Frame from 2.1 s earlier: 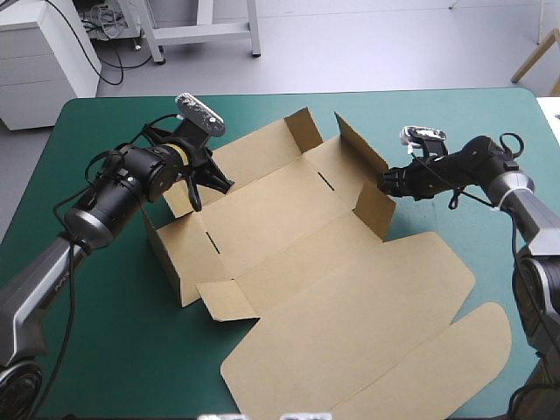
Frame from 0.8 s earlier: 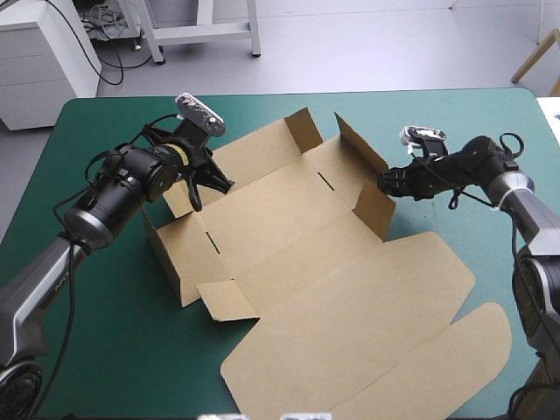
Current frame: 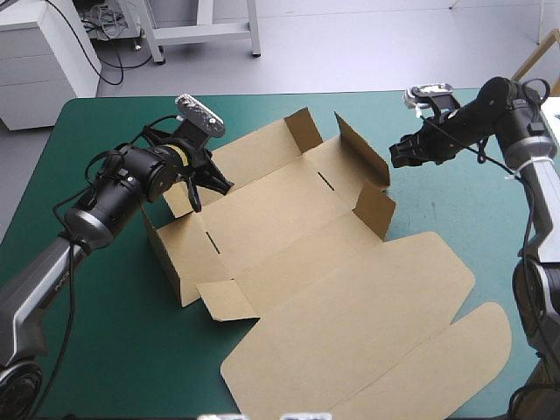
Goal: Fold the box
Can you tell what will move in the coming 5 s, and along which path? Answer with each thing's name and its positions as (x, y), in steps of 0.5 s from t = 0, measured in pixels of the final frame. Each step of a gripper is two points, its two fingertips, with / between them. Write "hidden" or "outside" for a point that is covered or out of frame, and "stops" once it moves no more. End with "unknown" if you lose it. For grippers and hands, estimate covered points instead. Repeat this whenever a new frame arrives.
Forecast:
left gripper: (208, 186)/(192, 167) (211, 191)/(195, 172) (211, 191)/(195, 172) (211, 191)/(195, 172) (211, 191)/(195, 172) (211, 191)/(195, 172) (211, 191)/(195, 172) (211, 191)/(195, 172) (209, 190)/(193, 171) (207, 189)/(189, 169) (159, 210)/(130, 184)
right gripper: (396, 165)/(391, 149) (428, 135)/(431, 109) (444, 137)/(438, 110) (433, 147)/(427, 118) (408, 162)/(406, 135) (371, 183)/(371, 160) (364, 194)/(364, 170) (360, 205)/(366, 182) (361, 211)/(371, 191) (366, 214)/(375, 197) (368, 209)/(373, 202)

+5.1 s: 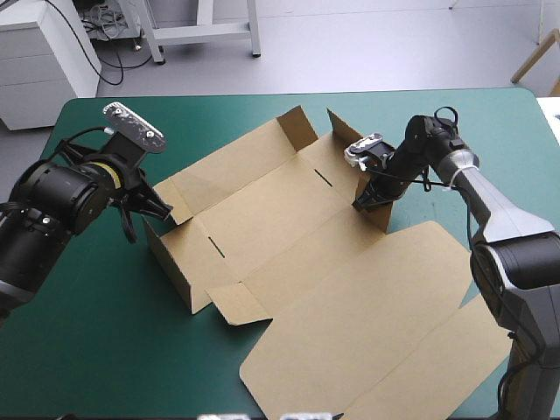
brown cardboard box: (332, 271) (330, 270) (311, 271) (302, 272) (300, 275) stops
left gripper: (152, 213)/(123, 186) (130, 241)/(94, 214) (122, 257)/(83, 232) (119, 264)/(79, 240) (119, 265)/(80, 240) (120, 265)/(81, 241) (121, 266)/(82, 241) (121, 261)/(84, 237) (133, 240)/(107, 220) (144, 219)/(131, 202) (73, 197)/(73, 189)
right gripper: (368, 208)/(373, 203) (353, 204)/(357, 198) (319, 196)/(321, 191) (302, 194)/(303, 187) (298, 195)/(300, 184) (296, 188)/(298, 175) (316, 150)/(317, 132) (372, 138)/(374, 114) (395, 172)/(401, 148) (418, 206)/(428, 183) (441, 265)/(452, 232)

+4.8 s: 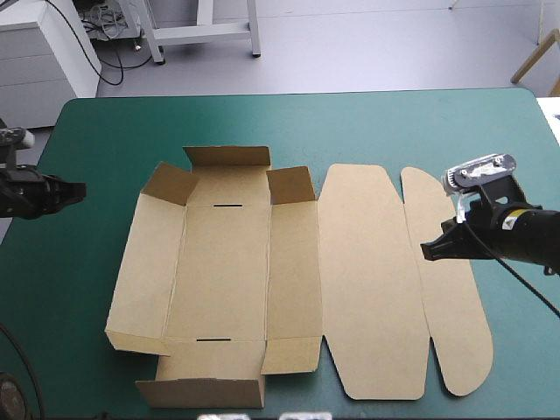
brown cardboard box: (298, 276) (298, 276) (298, 276) (298, 276) (298, 276) (298, 276) (298, 276) (298, 276) (298, 276) (305, 259) (318, 265)
left gripper: (85, 193)/(85, 186) (55, 202)/(55, 194) (47, 216)/(43, 208) (93, 250)/(74, 249) (128, 280)/(93, 299) (155, 287)/(119, 301) (168, 289)/(133, 300) (166, 288)/(143, 295) (160, 286)/(152, 288) (169, 239)/(164, 239) (193, 190)/(189, 187)
right gripper: (435, 255)/(444, 225) (451, 280)/(463, 244) (457, 290)/(471, 251) (458, 291)/(472, 252) (458, 291)/(472, 251) (458, 291)/(472, 251) (458, 291)/(472, 251) (458, 291)/(472, 251) (458, 291)/(472, 251) (457, 284)/(471, 243) (457, 278)/(471, 239)

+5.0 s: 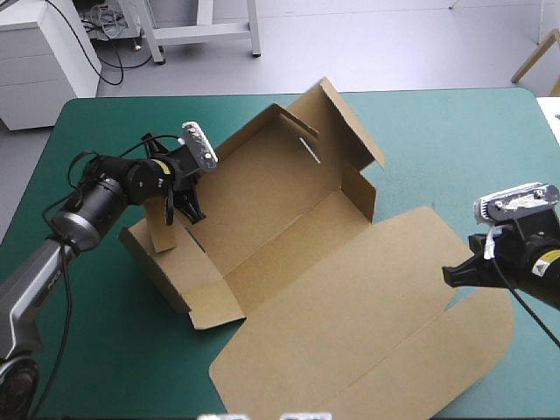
brown cardboard box: (318, 265) (297, 277) (276, 288) (272, 292) (266, 290) stops
left gripper: (194, 188)/(190, 185) (211, 187)/(209, 181) (228, 185)/(228, 177) (229, 192)/(229, 184) (221, 190)/(221, 181) stops
right gripper: (457, 278)/(471, 239) (456, 272)/(470, 232) (454, 266)/(468, 226) (454, 262)/(468, 221) (453, 254)/(467, 213) (443, 216)/(455, 177) (428, 160)/(436, 123) (413, 103)/(418, 69) (396, 122)/(401, 93) (380, 143)/(384, 121) (363, 165)/(367, 149)

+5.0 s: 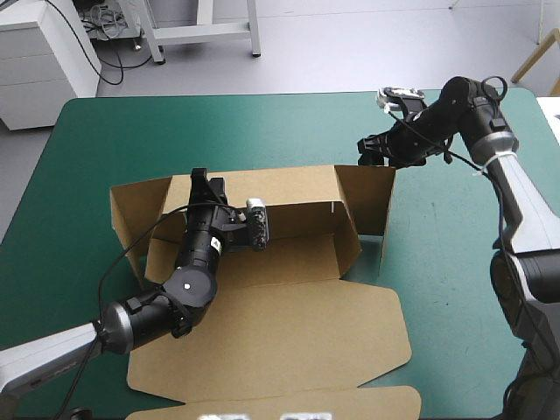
brown cardboard box: (262, 291) (255, 293) (249, 295) (249, 295) (249, 296) (253, 297) (263, 302) (267, 304) (267, 304) (267, 304) (303, 295)
left gripper: (216, 191)/(216, 181) (213, 190)/(213, 180) (209, 189)/(209, 179) (208, 189)/(208, 180) (207, 190)/(207, 180) (213, 197)/(214, 185) (229, 214)/(234, 197) (228, 227)/(230, 202) (181, 214)/(153, 180) (118, 189)/(90, 154) (96, 188)/(72, 155)
right gripper: (362, 166)/(366, 150) (356, 206)/(359, 186) (349, 244)/(352, 221) (340, 245)/(340, 222) (330, 245)/(328, 223) (324, 242)/(322, 224) (324, 233)/(326, 224) (324, 229)/(327, 224) (324, 229)/(327, 224) (324, 229)/(328, 224) (356, 224)/(361, 220)

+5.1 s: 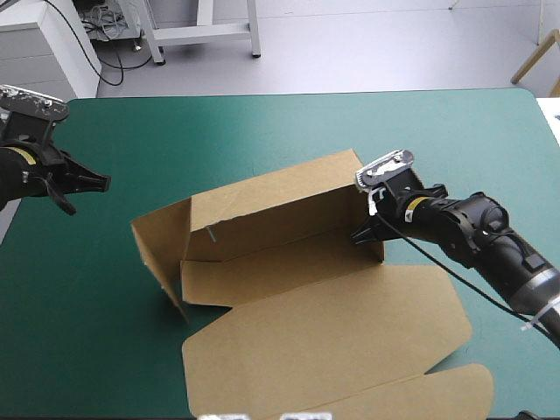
brown cardboard box: (315, 292) (334, 285) (332, 280) (329, 270) (329, 270) (329, 270) (329, 270) (329, 270) (329, 270) (334, 268) (341, 265)
left gripper: (95, 190)/(70, 157) (94, 184)/(69, 152) (94, 183)/(69, 150) (94, 184)/(70, 151) (94, 187)/(70, 155) (97, 192)/(74, 161) (100, 197)/(78, 167) (101, 199)/(80, 170) stops
right gripper: (367, 222)/(372, 219) (387, 205)/(393, 203) (385, 192)/(391, 190) (365, 174)/(376, 172) (361, 152)/(375, 150) (361, 157)/(376, 154) (362, 162)/(377, 158) (357, 179)/(382, 171) (362, 183)/(381, 178) (371, 175)/(379, 173) (376, 165)/(383, 163)

